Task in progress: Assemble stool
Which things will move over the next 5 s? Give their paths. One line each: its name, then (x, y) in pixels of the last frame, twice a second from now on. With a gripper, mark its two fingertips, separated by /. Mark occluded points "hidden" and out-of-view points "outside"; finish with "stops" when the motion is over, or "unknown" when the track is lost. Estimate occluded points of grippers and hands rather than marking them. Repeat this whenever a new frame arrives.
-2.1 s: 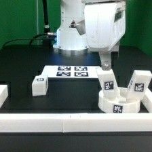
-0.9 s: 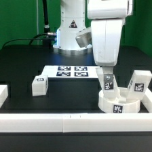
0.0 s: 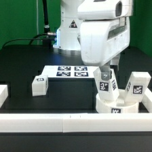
white round stool seat: (117, 104) (120, 104) (122, 104) (125, 104) (127, 104) (129, 106) stops
white stool leg: (106, 85) (110, 85) (114, 85) (125, 86) (135, 87) (144, 89) stops
white stool leg: (137, 88) (139, 88) (142, 87) (143, 85) (138, 84) (127, 84) stops
gripper: (108, 78)/(112, 74) (106, 78)/(117, 74) (107, 77)/(122, 75) (118, 77)/(134, 76) (131, 77)/(145, 78) (138, 77)/(150, 80) (131, 69)/outside (129, 70)/outside (129, 72)/outside (136, 72)/outside (141, 74)/(146, 64)

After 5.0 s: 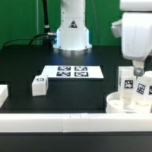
white round stool seat: (129, 106) (129, 106) (129, 106) (129, 106) (129, 106) (128, 106) (127, 105) (125, 104) (125, 104) (126, 105) (127, 105)
gripper: (141, 74)/(146, 64) (151, 76)/(143, 67) outside/(135, 70) outside/(132, 75) outside/(138, 76) (151, 85)/(141, 79) (146, 85)/(140, 79) (141, 85)/(142, 79) (136, 84)/(145, 80) (135, 83)/(148, 81) (137, 82)/outside

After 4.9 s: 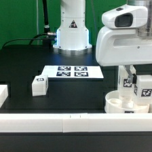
white stool leg: (144, 91) (145, 91) (144, 91) (142, 91) (142, 90) stops
white stool leg: (127, 83) (119, 85) stops
gripper: (136, 83)/(151, 82) (139, 82)/outside (139, 81)/outside (144, 80)/outside (146, 80)/(151, 86) (144, 69)/outside (140, 68)/outside (139, 70)/outside (137, 72)/outside (141, 75)/outside (145, 78)/(150, 68)

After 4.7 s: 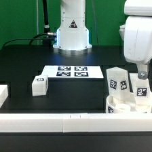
white stool leg: (141, 90) (141, 90) (141, 90) (141, 90) (140, 91) (140, 91) (142, 91) (144, 91) (146, 91) stops
white stool leg: (118, 85) (118, 85) (118, 85) (118, 85) (118, 85) (118, 85) (119, 85) stops
gripper: (145, 77)/outside (148, 80)/(145, 69) (146, 84)/(140, 73) (143, 89)/(138, 77) (141, 86)/(139, 80) (137, 85)/(143, 80) (136, 84)/(147, 81) (138, 83)/outside (140, 82)/outside (142, 81)/outside (147, 81)/outside

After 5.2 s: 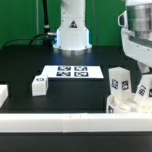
white stool leg: (120, 85) (121, 83) (123, 82) stops
gripper: (148, 81)/outside outside outside/(150, 87) (148, 62)/(147, 68) (146, 54)/(146, 59) (100, 57)/(108, 59) (90, 60)/(100, 61) (80, 63)/(106, 64) (77, 65)/(107, 64) (34, 76)/(62, 74) (24, 78)/(52, 76)

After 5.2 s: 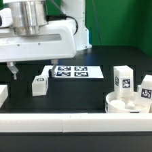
white stool leg: (40, 85) (40, 85) (40, 85) (40, 85) (40, 85) (40, 85) (40, 85) (48, 78) (54, 75) (60, 72) (66, 68)
gripper: (20, 80)/(47, 78) (21, 81)/(46, 81) (27, 81)/(51, 80) (28, 81)/(52, 80) (30, 88)/(53, 87) (29, 90)/(52, 89) (33, 89)/(45, 89) (40, 83)/(52, 82) (48, 75)/(61, 74) (55, 72)/(69, 71) (57, 71)/(71, 71)

